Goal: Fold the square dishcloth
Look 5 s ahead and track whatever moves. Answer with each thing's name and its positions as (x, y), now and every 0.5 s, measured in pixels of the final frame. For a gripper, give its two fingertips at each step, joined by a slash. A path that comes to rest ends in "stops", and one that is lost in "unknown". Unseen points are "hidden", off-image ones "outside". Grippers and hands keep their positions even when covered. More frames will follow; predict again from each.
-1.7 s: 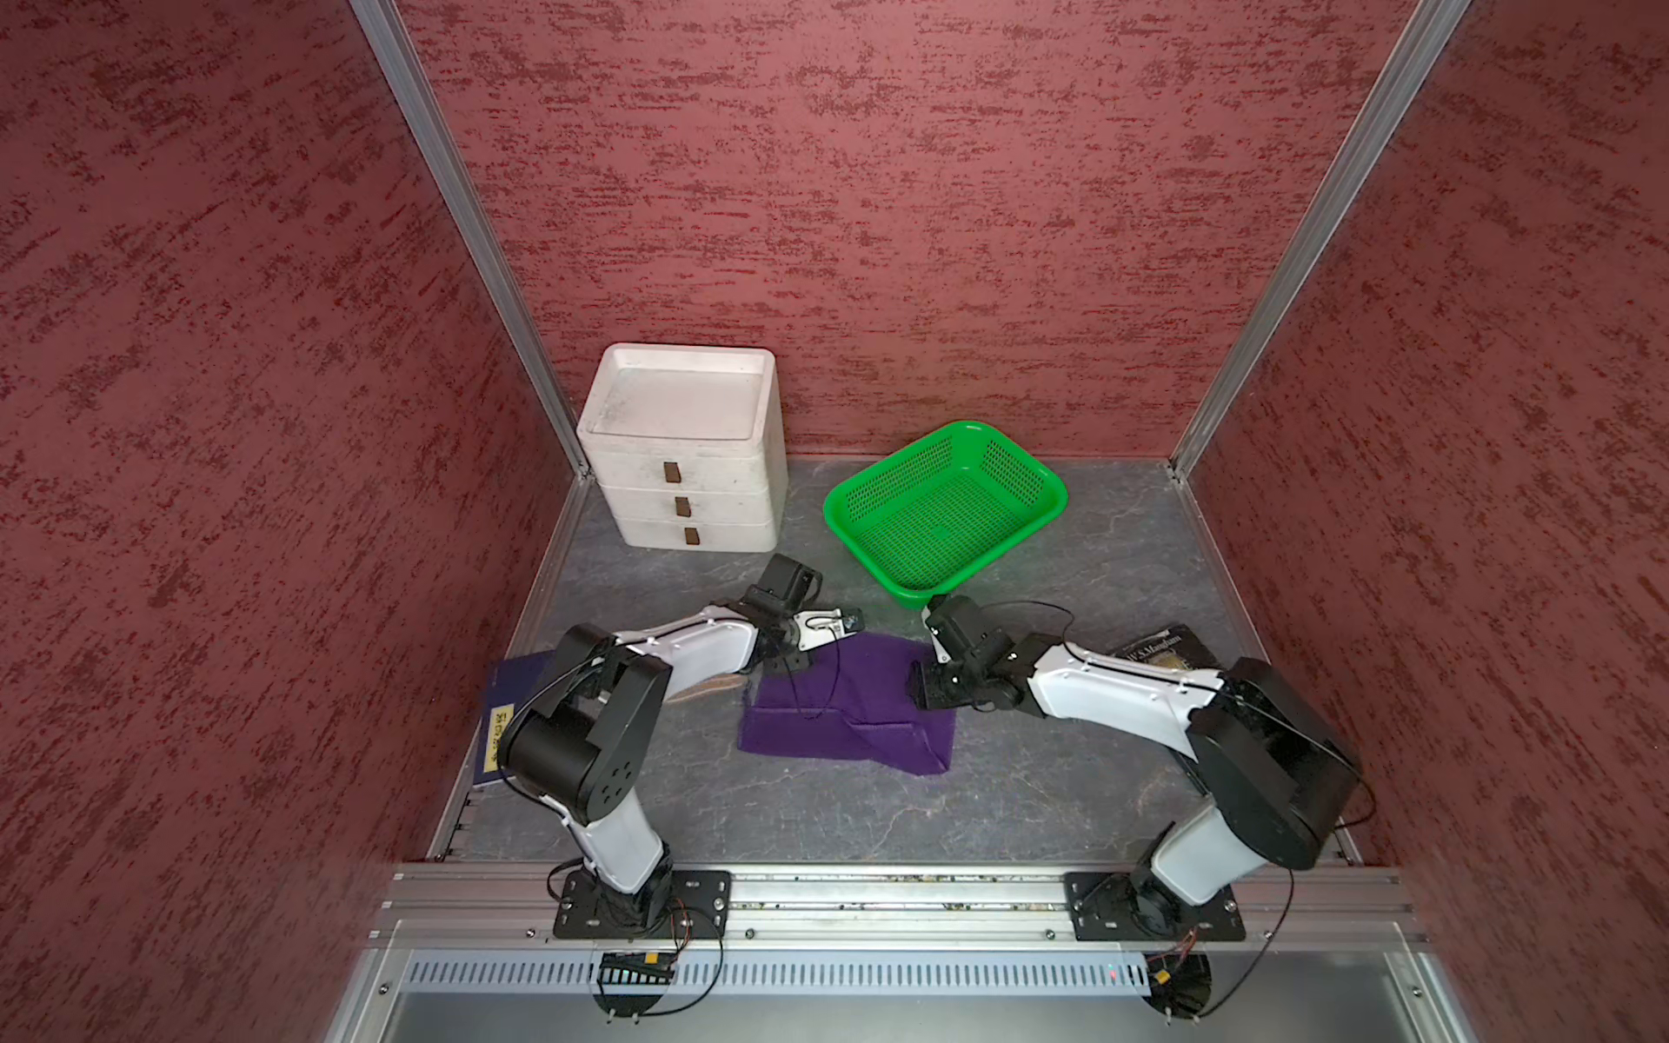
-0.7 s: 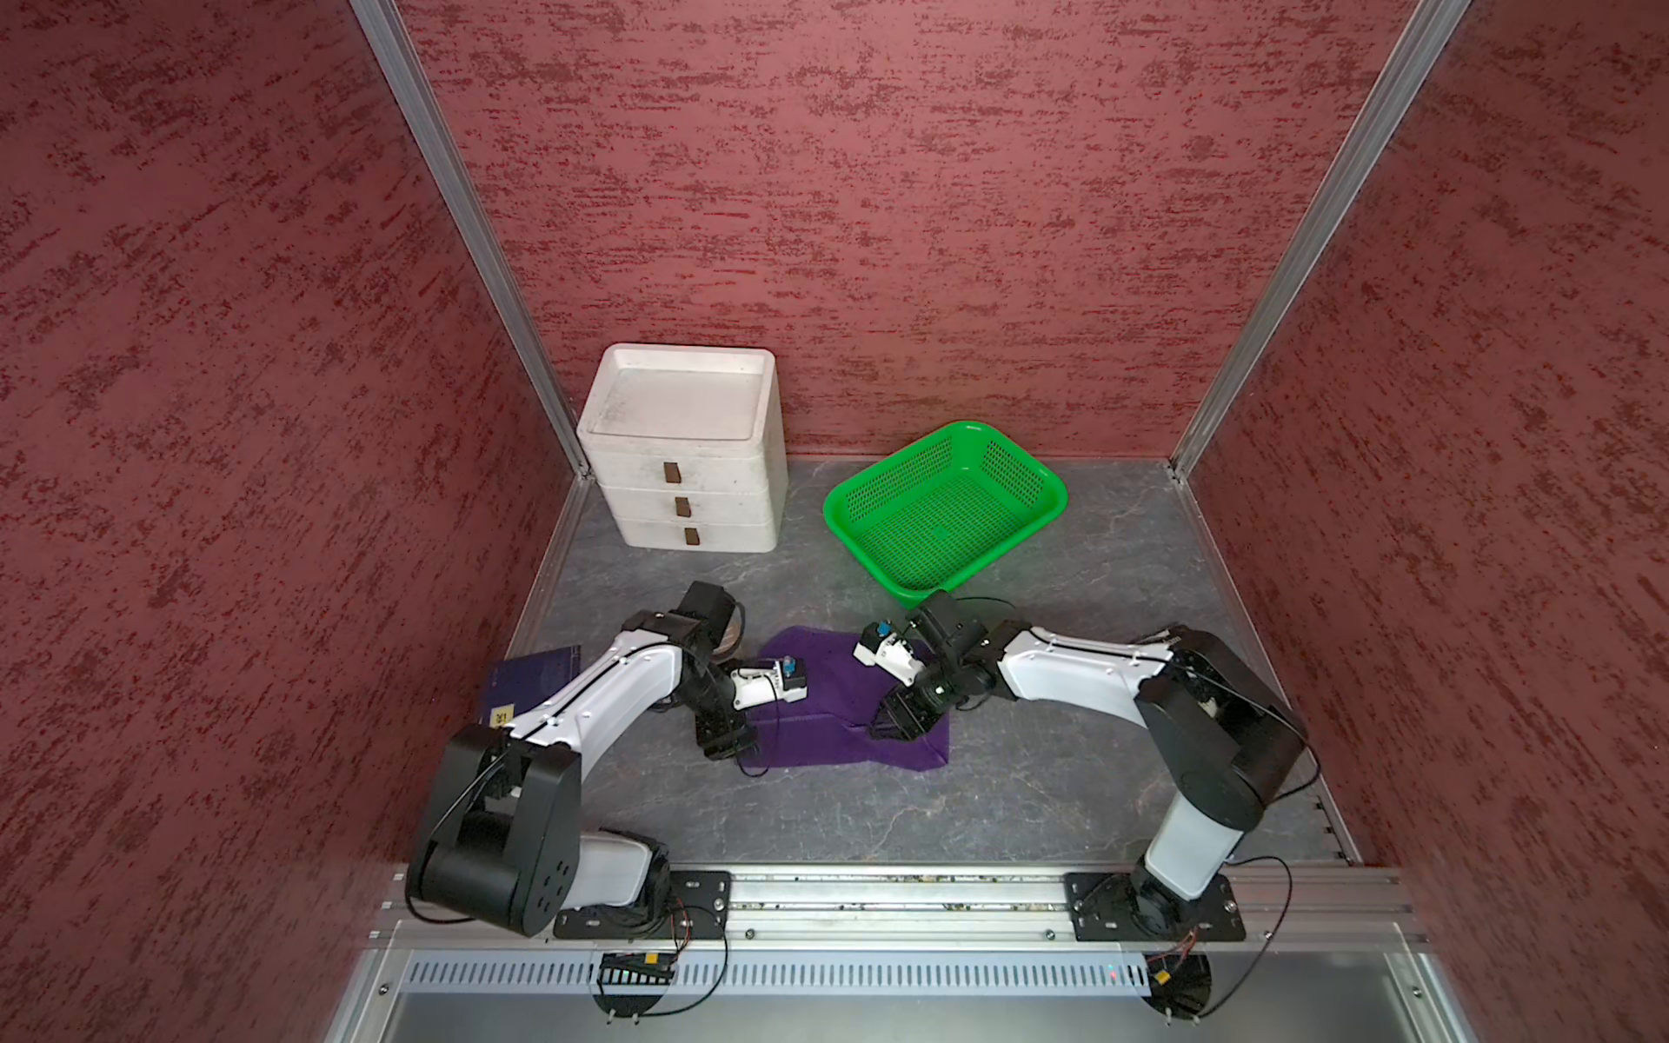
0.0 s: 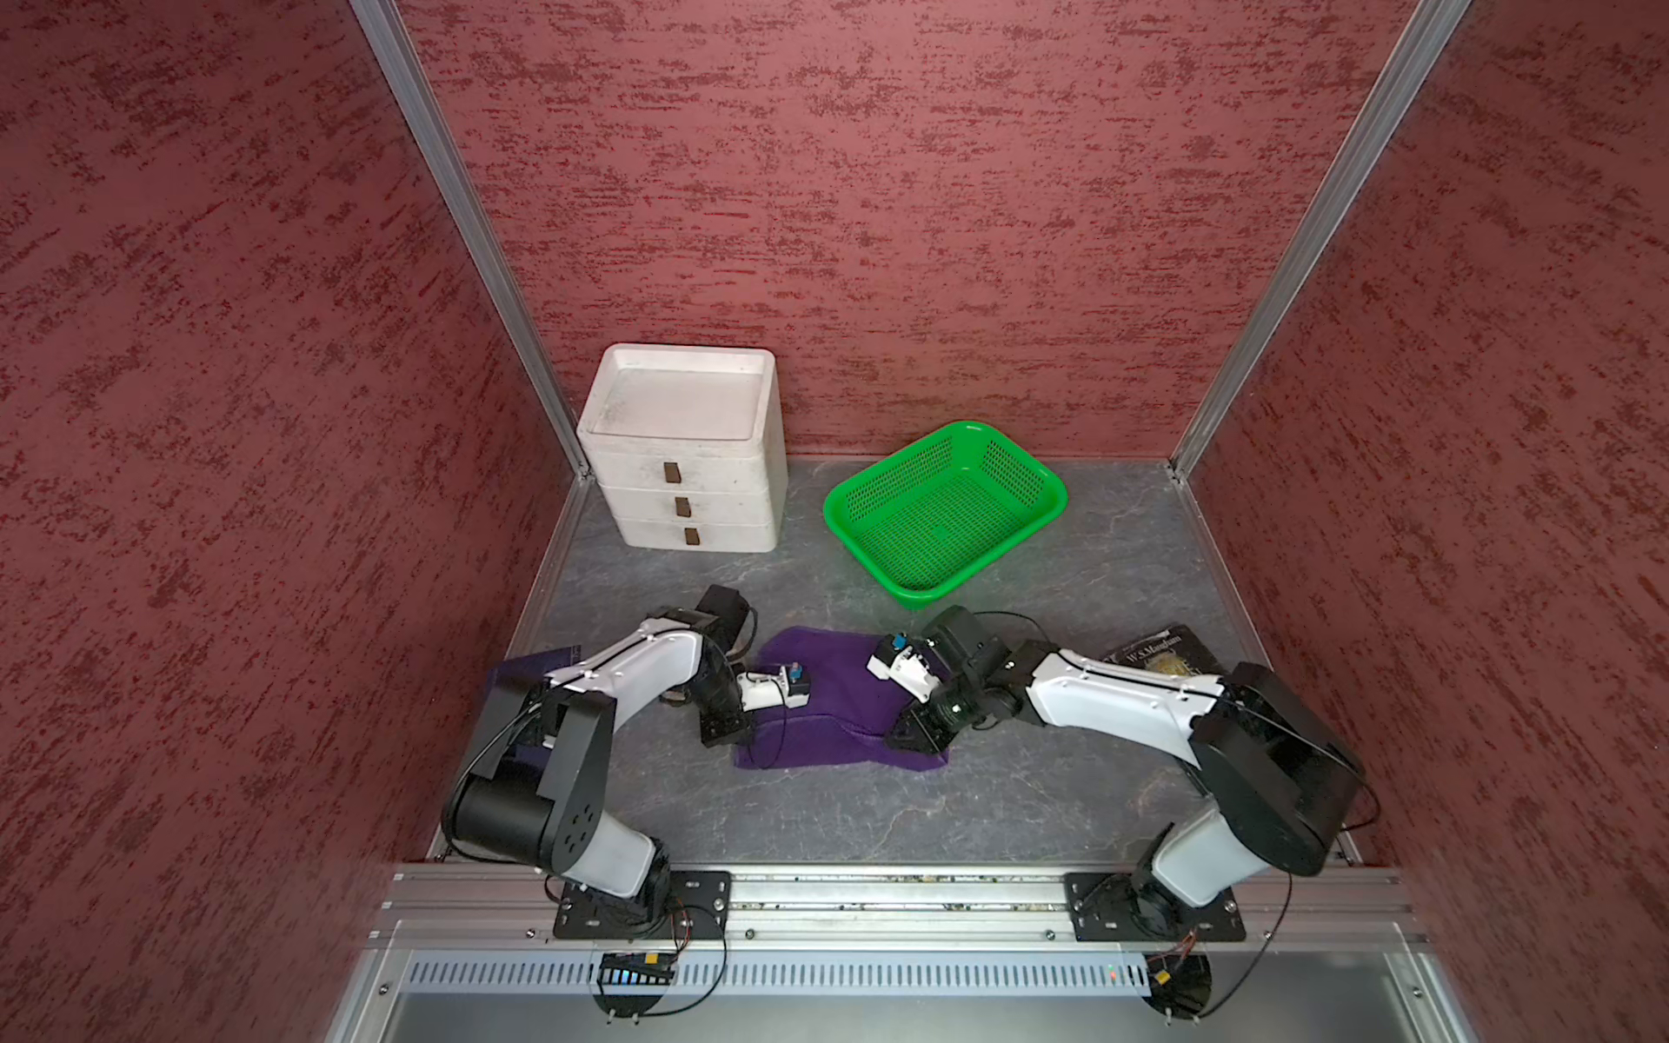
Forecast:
robot's left gripper: (749, 731)/(750, 743) (747, 740)/(748, 744) (743, 741)/(743, 743) (741, 741)/(741, 743) (742, 735)/(742, 738) (741, 734)/(741, 737) (739, 733)/(739, 736) (739, 731)/(739, 735) (736, 732)/(736, 736) (735, 729)/(735, 734) (762, 676)/(763, 681)
robot's right gripper: (885, 745)/(889, 741) (889, 747)/(910, 727) (869, 743)/(887, 719) (881, 751)/(887, 742) (884, 763)/(893, 752) (852, 732)/(868, 709) (872, 754)/(880, 739) (882, 750)/(892, 736) (885, 734)/(885, 733) (901, 774)/(901, 773) (906, 742)/(907, 741)

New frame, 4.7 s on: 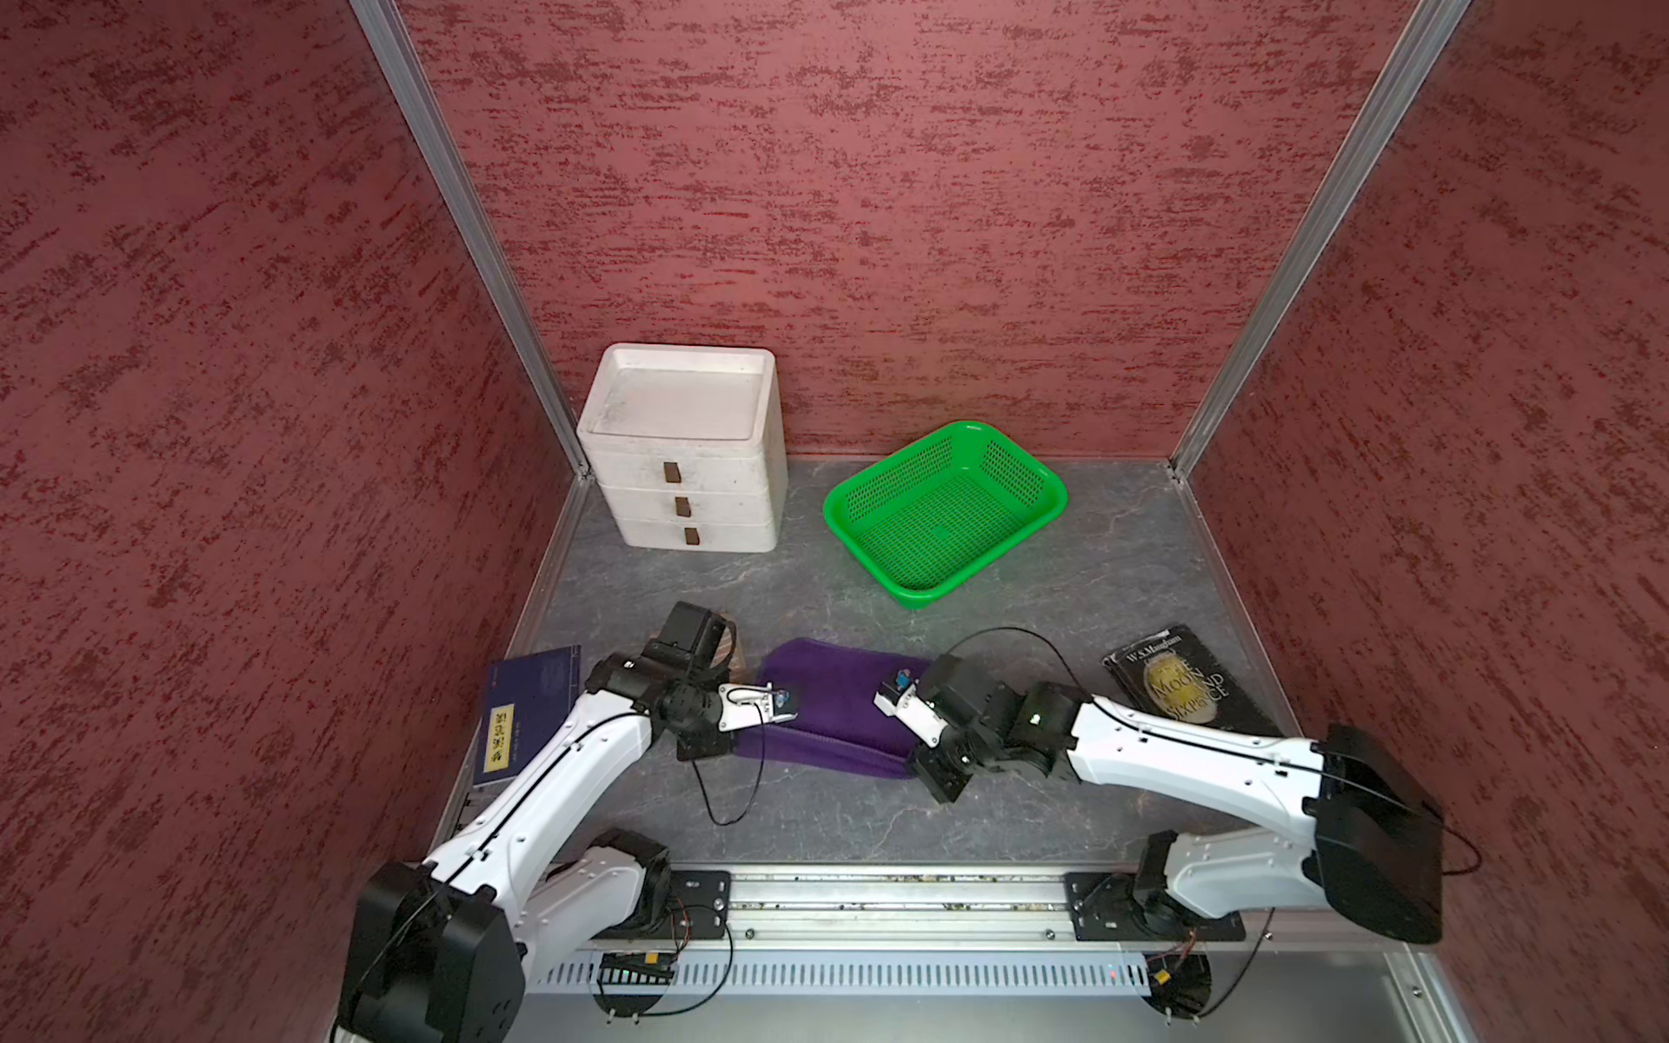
purple dishcloth: (840, 707) (846, 704) (852, 701) (858, 699) (879, 710) (891, 713) (890, 704) (896, 705) (911, 722) (927, 738) (932, 749)
robot's left gripper: (737, 722)/(737, 728) (779, 653)/(779, 658) (780, 601)/(786, 642) (776, 611)/(785, 667) (779, 629)/(782, 683) (812, 603)/(815, 657) (830, 681)/(825, 743) (869, 790)/(848, 846) (900, 802)/(882, 844) (903, 824)/(880, 864) (875, 812)/(870, 823)
robot's right gripper: (909, 768)/(909, 767) (912, 726)/(913, 725) (920, 689)/(947, 675) (913, 687)/(926, 682) (932, 706)/(934, 705) (961, 777)/(965, 776) (888, 686)/(894, 685) (910, 676)/(912, 676) (951, 721)/(952, 721) (922, 697)/(928, 697) (899, 715)/(902, 715)

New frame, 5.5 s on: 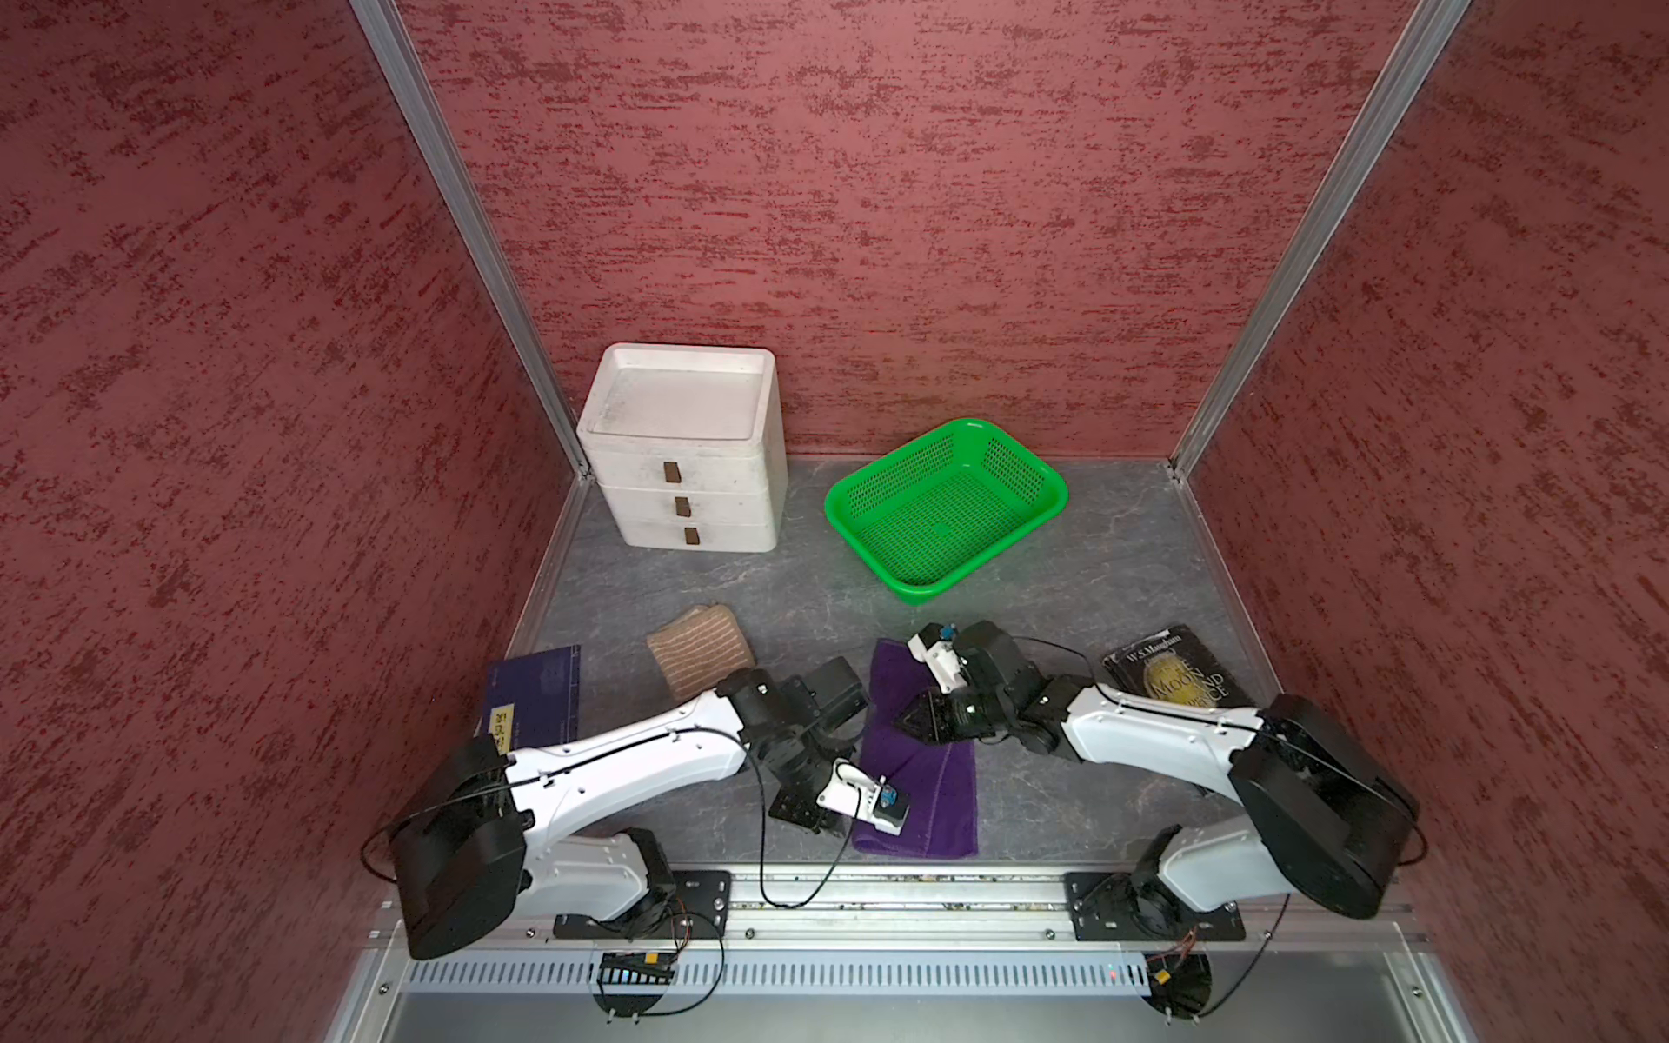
robot's left gripper: (850, 813)/(841, 835) (888, 834)/(867, 876) (941, 820)/(925, 854) (933, 823)/(919, 854) (933, 825)/(933, 826) (930, 832)/(930, 833) (928, 836)/(927, 838) (928, 827)/(927, 831) (917, 834)/(917, 836) (945, 833)/(944, 834) (979, 848)/(979, 849)
robot's right gripper: (892, 725)/(897, 724) (914, 739)/(935, 738) (961, 763)/(985, 764) (968, 771)/(987, 772) (973, 774)/(988, 775) (983, 774)/(995, 774) (961, 813)/(963, 813) (945, 817)/(946, 817) (973, 831)/(975, 831) (980, 811)/(982, 811) (1010, 767)/(1011, 767)

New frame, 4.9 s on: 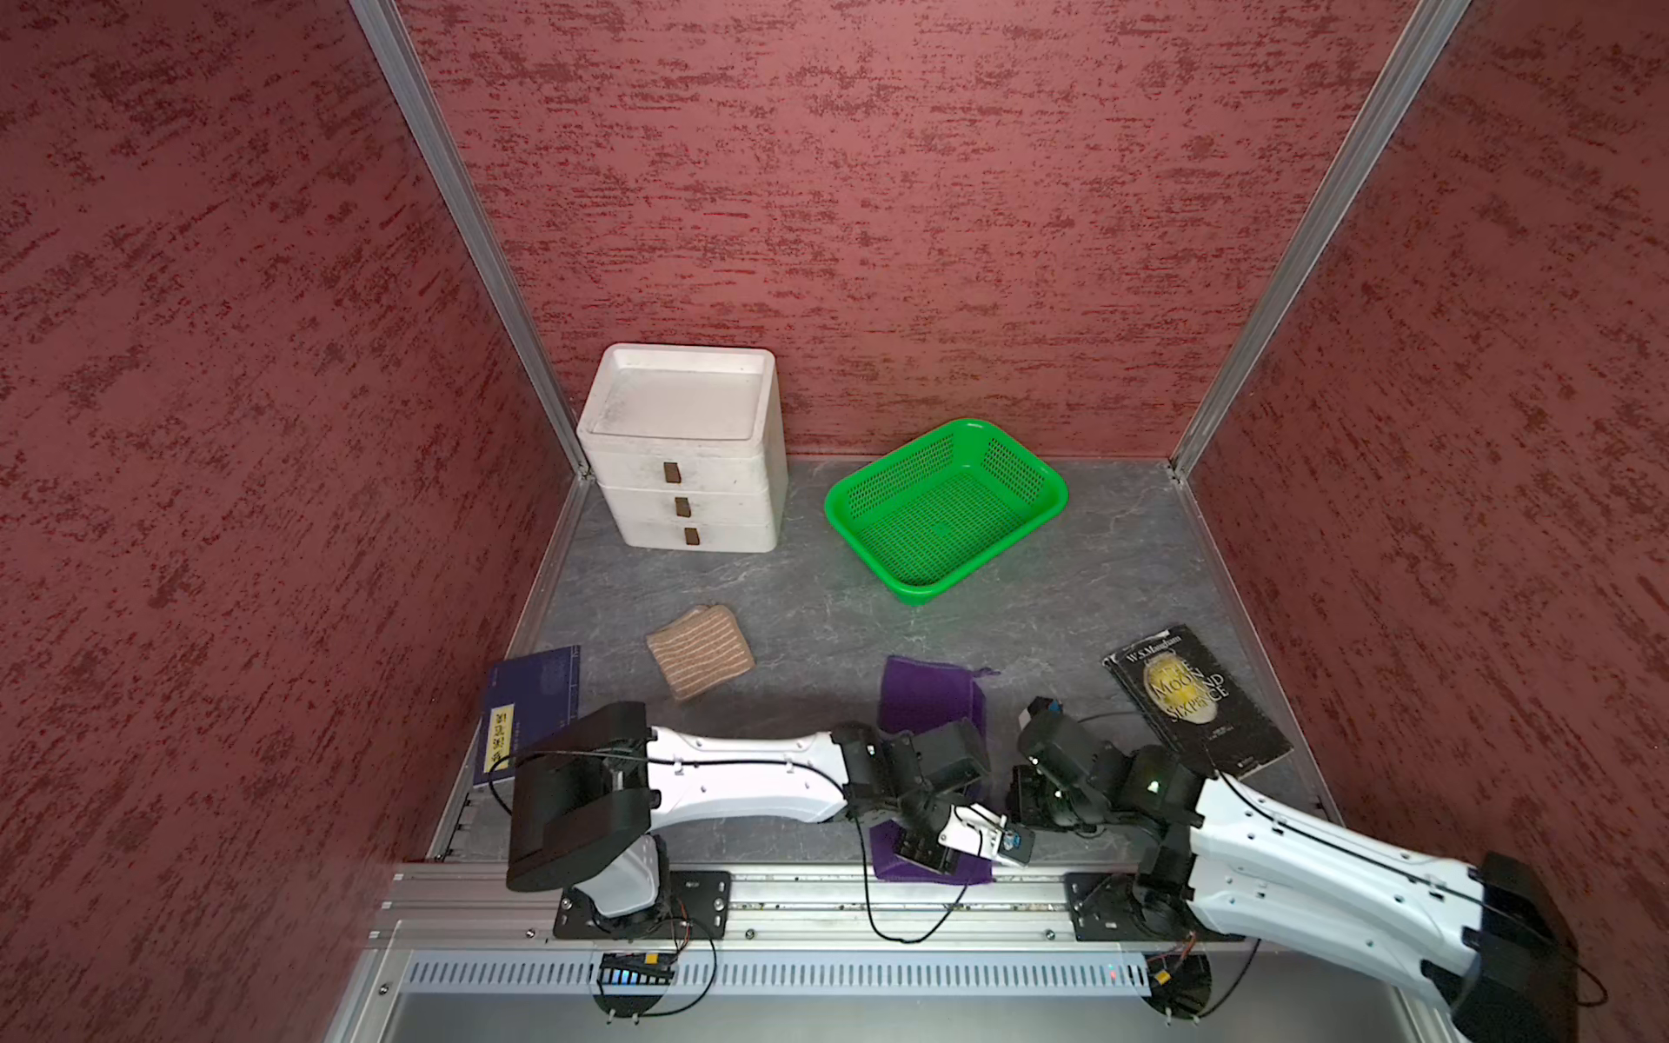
purple dishcloth: (934, 772) (936, 772) (936, 772) (936, 772) (936, 772) (940, 776) (949, 795) (944, 767) (934, 741) (928, 733) (916, 722)
robot's left gripper: (971, 844)/(971, 845) (987, 864)/(982, 877) (942, 840)/(908, 902) (903, 870)/(876, 912) (905, 868)/(896, 882) (913, 861)/(912, 863) (915, 816)/(915, 818) (931, 730)/(931, 732) (924, 685)/(924, 687) (906, 645)/(908, 679) (830, 616)/(845, 662)
robot's right gripper: (1009, 802)/(1010, 802) (949, 727)/(950, 727) (926, 733)/(928, 733) (929, 739)/(930, 739) (929, 738)/(930, 738) (932, 730)/(934, 730) (912, 769)/(913, 768) (960, 690)/(961, 691) (1000, 681)/(1001, 681) (937, 719)/(939, 720) (922, 728)/(924, 728)

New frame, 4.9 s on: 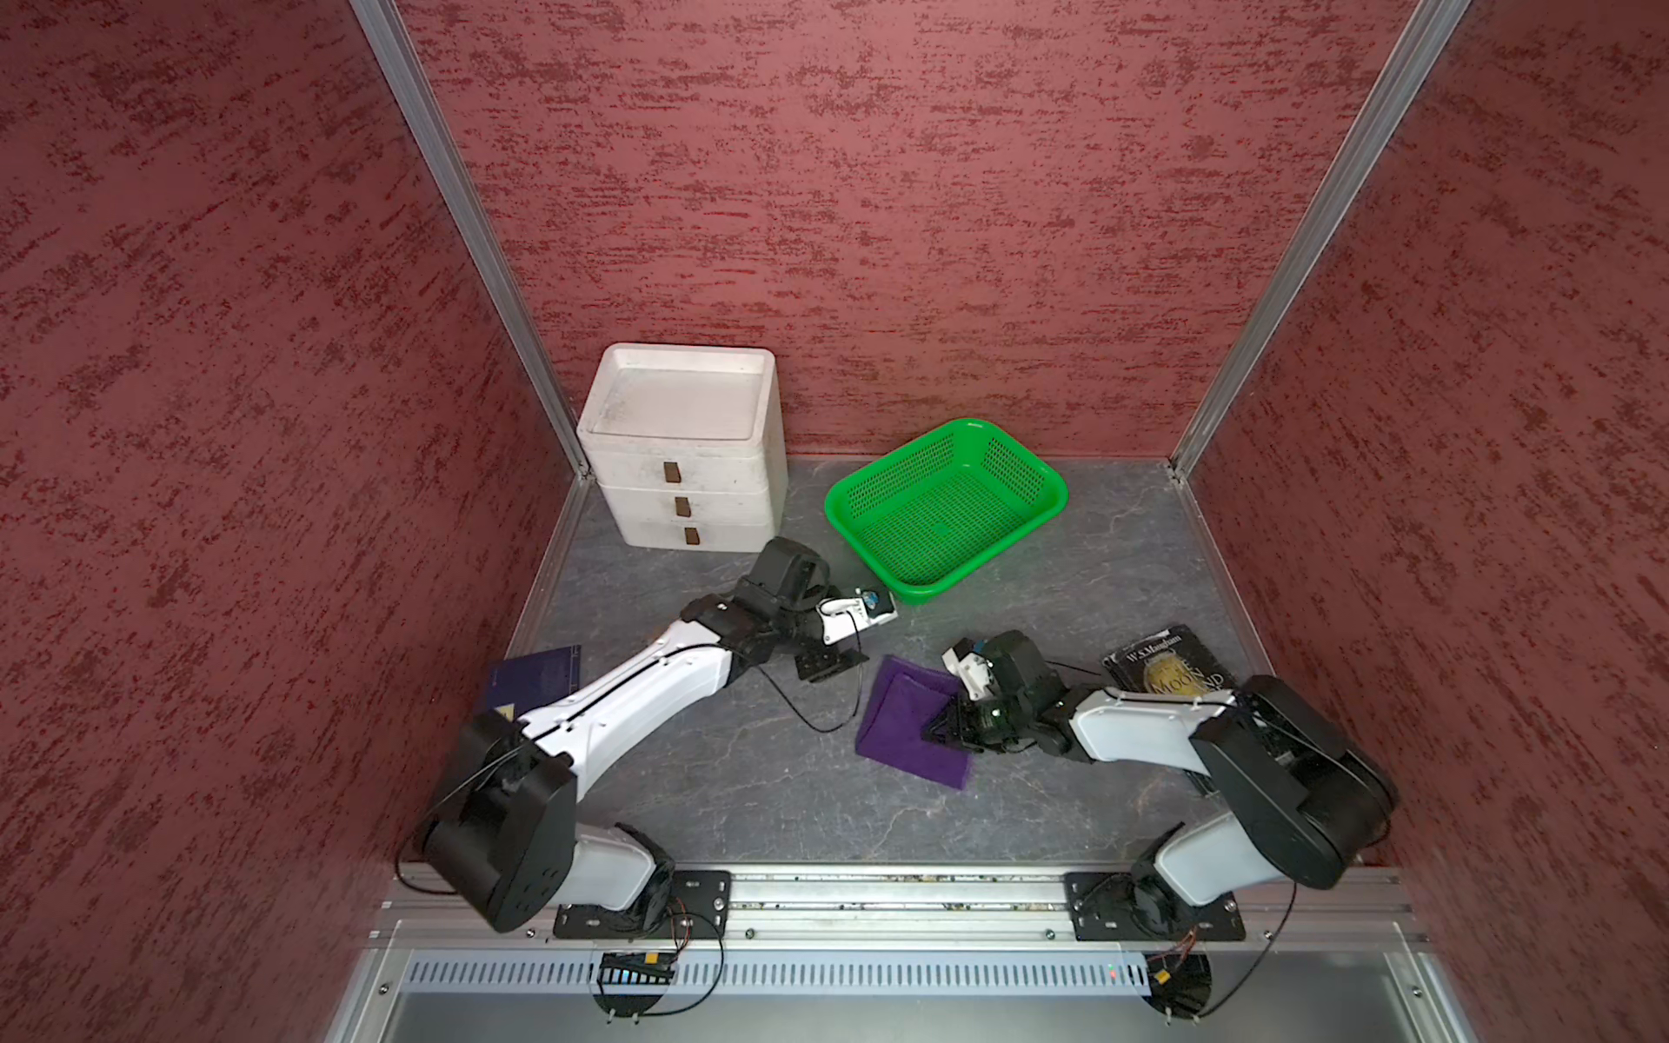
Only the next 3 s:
robot's left gripper: (853, 617)/(865, 659) (758, 629)/(786, 676) (722, 623)/(761, 662) (667, 594)/(721, 598) (675, 610)/(735, 622) (664, 564)/(725, 570) (661, 575)/(721, 577)
robot's right gripper: (921, 734)/(923, 734) (918, 771)/(919, 772) (883, 710)/(903, 711) (1049, 601)/(1117, 612) (1096, 624)/(1165, 639) (1066, 592)/(1130, 596) (1074, 572)/(1137, 578)

